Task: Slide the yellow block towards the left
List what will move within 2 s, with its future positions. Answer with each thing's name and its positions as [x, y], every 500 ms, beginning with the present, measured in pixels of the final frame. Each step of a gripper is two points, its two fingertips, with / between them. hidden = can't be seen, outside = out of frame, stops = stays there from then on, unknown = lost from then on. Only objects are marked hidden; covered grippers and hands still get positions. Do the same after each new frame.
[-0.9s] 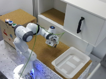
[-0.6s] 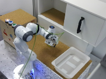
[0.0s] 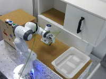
small yellow block: [46, 43] [44, 42] [41, 40] [39, 39] [39, 39]
gripper: [49, 42]/[49, 42] [46, 40]/[46, 40] [42, 38]/[42, 38] [40, 37]/[40, 37] [38, 34]/[38, 34]

